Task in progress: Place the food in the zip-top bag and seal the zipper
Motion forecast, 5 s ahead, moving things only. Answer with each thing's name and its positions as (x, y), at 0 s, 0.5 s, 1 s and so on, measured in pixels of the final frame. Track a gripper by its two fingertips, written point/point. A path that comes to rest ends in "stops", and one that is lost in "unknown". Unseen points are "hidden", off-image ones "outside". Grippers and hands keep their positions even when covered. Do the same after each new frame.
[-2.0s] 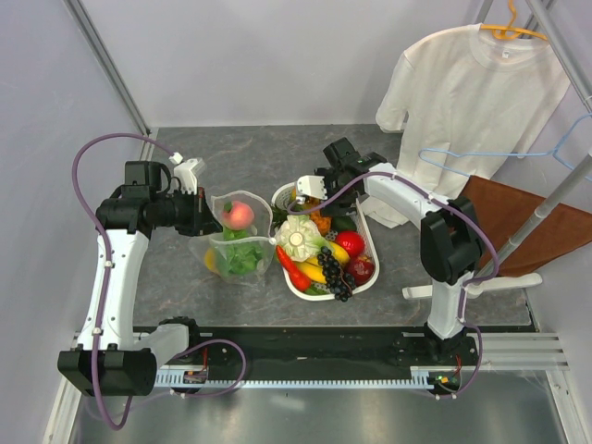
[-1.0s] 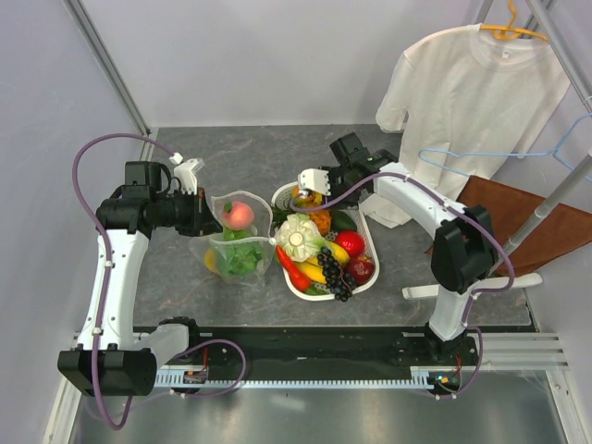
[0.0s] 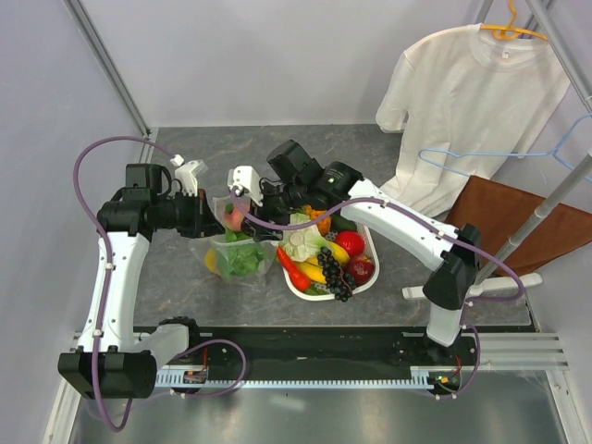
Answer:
dark purple fruit: (261, 223) (263, 230) (262, 232) (264, 231) (264, 231) (263, 229) (258, 227) (246, 224) (245, 232) (245, 231) hidden
green lettuce: (240, 255) (241, 256) (243, 258) (245, 260) (246, 260) (247, 260) (250, 259) (246, 255) (249, 262) stops
yellow lemon: (216, 262) (216, 262) (216, 265) (217, 269) (218, 269) (221, 270) (227, 276) (234, 269) hidden hidden hidden
robot's left gripper: (225, 230)/(225, 230) (225, 230)/(225, 230) (229, 230)/(229, 230) (232, 231)/(232, 231) (232, 230)/(232, 230) (232, 228)/(232, 228) (232, 229)/(232, 229) (207, 203)/(228, 222) (233, 205)/(239, 230) (261, 220)/(261, 241) (264, 222)/(264, 237)
robot's right gripper: (255, 238)/(257, 215) (256, 246)/(260, 214) (289, 247)/(296, 229) (274, 244)/(281, 228) (272, 245)/(280, 229) (276, 248)/(282, 238) (273, 230)/(273, 230) (260, 225)/(260, 225) (264, 235)/(264, 235) stops

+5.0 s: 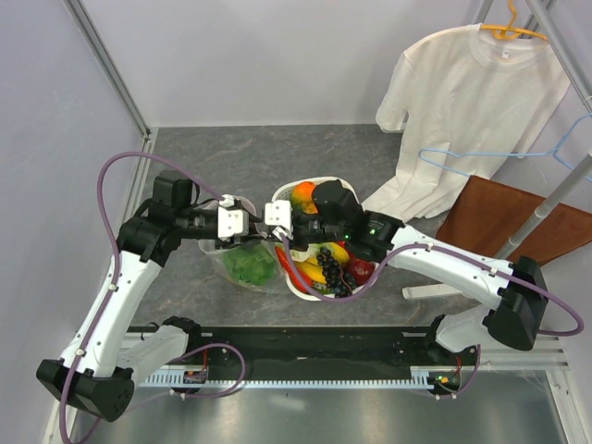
clear zip-top bag: (242, 247) (243, 248) (245, 258) (228, 246) (222, 244) (220, 248) (221, 247) (225, 242) (230, 235) (235, 226) (235, 222)
dark purple fruit: hidden hidden (247, 243) (227, 235) (225, 233) (229, 237) (228, 236) (232, 228) (235, 219) (239, 208) (238, 205)
pink peach: hidden hidden hidden (195, 235) (196, 238) (201, 242) (203, 240) (206, 236) (210, 228) (214, 217) (213, 209)
green lettuce: (250, 264) (250, 264) (253, 265) (234, 251) (231, 250) (232, 253) (232, 252) (234, 248) (236, 241) (237, 233) (237, 229)
yellow lemon: hidden hidden hidden (225, 263) (227, 266) (227, 265) (228, 265) (228, 263) (228, 258) (233, 253) (236, 246)
robot's left gripper: (264, 222)/(264, 237) (266, 232)/(266, 237) (255, 232)/(255, 232) (219, 218)/(219, 218) (224, 223)/(224, 223) (230, 227)/(230, 227) (227, 226)/(227, 226) (215, 223)/(215, 223) (200, 220)/(200, 220) (177, 216)/(177, 216) (172, 202)/(192, 224)
robot's right gripper: (265, 238)/(265, 238) (264, 237)/(264, 237) (271, 239)/(271, 239) (281, 239)/(281, 239) (262, 247)/(263, 217) (243, 236)/(243, 213) (241, 219)/(241, 219) (248, 210)/(248, 210) (253, 199)/(253, 199) (259, 187)/(259, 187) (253, 190)/(253, 190)

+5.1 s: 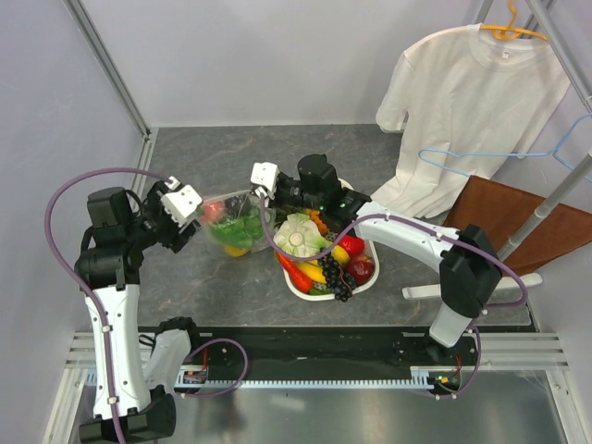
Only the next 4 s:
clear zip-top bag: (235, 223) (233, 228) (232, 233) (230, 234) (223, 219) (212, 186) (217, 223) (213, 242) (213, 242)
dark purple fruit: (238, 206) (236, 213) (234, 219) (233, 219) (224, 204) (212, 165) hidden (228, 254) (228, 254)
pink peach: (212, 211) (212, 219) (212, 227) (210, 229) (201, 213) (191, 177) hidden (198, 265) (198, 265)
green lettuce: (237, 229) (238, 234) (240, 238) (239, 240) (229, 227) (216, 192) (216, 224) (216, 237) (216, 237)
yellow lemon: (236, 246) (235, 247) (235, 249) (234, 252) (229, 256) hidden hidden (184, 240) (184, 240)
robot's left gripper: (177, 201)/(197, 224) (209, 201)/(218, 220) (218, 214)/(218, 214) (217, 219)/(217, 219) (207, 191)/(207, 191) (204, 178)/(204, 178) (219, 272)/(219, 275) (200, 208)/(217, 239) (195, 202)/(219, 213)
robot's right gripper: (251, 191)/(251, 191) (250, 201)/(250, 201) (248, 207)/(248, 207) (247, 207)/(247, 207) (247, 220)/(254, 185) (262, 192)/(277, 158) (281, 208)/(296, 175) (312, 208)/(332, 177) (343, 216)/(369, 195)

